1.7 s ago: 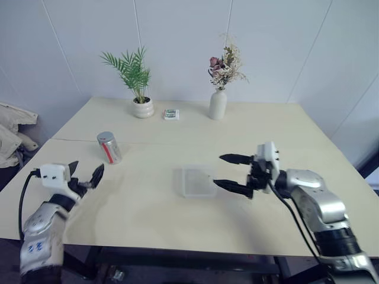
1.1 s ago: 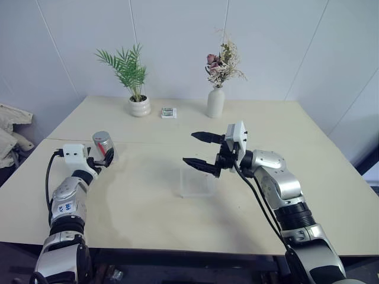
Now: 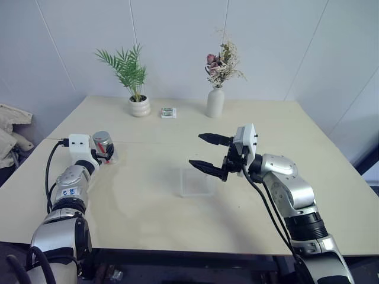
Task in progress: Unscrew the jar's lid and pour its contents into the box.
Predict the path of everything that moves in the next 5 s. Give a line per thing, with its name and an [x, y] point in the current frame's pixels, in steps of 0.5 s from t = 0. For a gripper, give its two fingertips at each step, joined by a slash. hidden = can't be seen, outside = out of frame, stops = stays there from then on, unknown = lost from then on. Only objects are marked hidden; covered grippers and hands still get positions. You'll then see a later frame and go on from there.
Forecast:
silver jar with red stripe: [107, 149] [109, 149] [126, 149] [151, 159] [169, 171] [172, 172] [174, 173] [178, 187] [181, 190] [181, 189] [178, 181]
round grey lid with red mark: [102, 137] [104, 137] [122, 137] [148, 147] [167, 157] [170, 158] [172, 159] [176, 172] [179, 175] [179, 173] [176, 166]
left gripper: [92, 143]/[113, 144] [98, 145]/[114, 147] [117, 145]/[130, 149] [146, 153]/[154, 162] [165, 163]/[170, 174] [168, 163]/[174, 174] [170, 164]/[176, 176] [173, 175]/[178, 192] [176, 176]/[180, 194] [176, 175]/[180, 193] [173, 169]/[177, 185]
right gripper: [198, 135]/[188, 160] [198, 136]/[188, 161] [199, 139]/[188, 163] [182, 146]/[169, 170] [173, 147]/[158, 168] [171, 147]/[159, 163] [171, 149]/[161, 165] [168, 161]/[168, 182] [168, 162]/[174, 185] [165, 151]/[169, 180] [162, 152]/[162, 180]

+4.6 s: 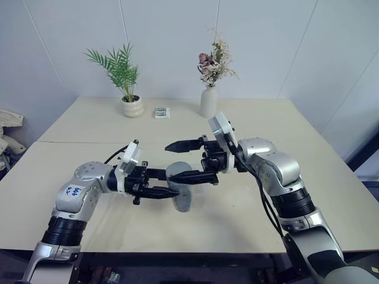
silver jar with red stripe: [181, 189] [178, 179] [179, 177] [177, 176] [175, 176] stops
round grey lid with red mark: [179, 172] [176, 164] [176, 162] [175, 161] [172, 161] stops
left gripper: [176, 175]/[180, 193] [173, 168]/[176, 183] [174, 166]/[179, 181] [173, 165]/[178, 180] [170, 166]/[175, 180] stops
right gripper: [165, 149]/[168, 179] [162, 153]/[160, 180] [163, 147]/[156, 172] [171, 144]/[165, 169] [204, 135]/[195, 155] [200, 136]/[192, 157] [172, 141]/[165, 167] [168, 143]/[161, 169] [175, 142]/[168, 166] [192, 138]/[184, 160] [208, 135]/[200, 153]

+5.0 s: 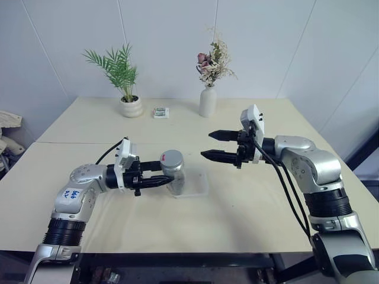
silver jar with red stripe: [174, 174] [174, 174] [174, 174] [174, 174] [174, 174] [175, 174] [170, 171] [165, 167] [160, 164] [162, 156] [162, 149]
round grey lid with red mark: [172, 159] [172, 159] [172, 159] [171, 151] [170, 140] [169, 130] [202, 141] [236, 163] [262, 180] stops
left gripper: [170, 164]/[175, 178] [170, 164]/[175, 178] [170, 164]/[175, 178] [170, 164]/[175, 178] [170, 164]/[175, 178] [171, 164]/[175, 179] [166, 162]/[171, 176] [160, 158]/[165, 172] [156, 156]/[161, 169] [158, 148]/[163, 160] [159, 140]/[164, 151]
right gripper: [208, 135]/[200, 153] [173, 145]/[168, 170] [163, 146]/[156, 170] [162, 140]/[155, 160] [160, 132]/[154, 147] [158, 123]/[153, 134] [197, 133]/[188, 142] [236, 154]/[222, 162] [269, 165]/[252, 173] [270, 157]/[257, 174] [270, 151]/[261, 177]

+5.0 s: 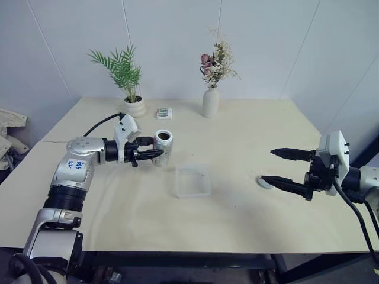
silver jar with red stripe: [162, 149] [175, 139] [189, 130] [190, 131] [177, 135] [149, 131] [107, 156] [96, 154] [99, 156] [96, 158] [95, 158]
left gripper: [159, 140]/[164, 151] [173, 137]/[179, 141] [187, 134]/[193, 130] [188, 135]/[194, 135] [173, 133]/[179, 140] [142, 128]/[152, 139] [99, 151]/[113, 154] [87, 151]/[101, 153] [83, 153]/[107, 152] [59, 153]/[85, 157] [94, 169]/[111, 189]
right gripper: [270, 151]/[261, 177] [267, 153]/[257, 177] [265, 154]/[254, 176] [259, 152]/[248, 174] [253, 150]/[243, 171] [240, 149]/[230, 170] [212, 149]/[204, 170] [212, 151]/[206, 175] [215, 150]/[208, 174] [216, 152]/[211, 176] [235, 158]/[230, 184]

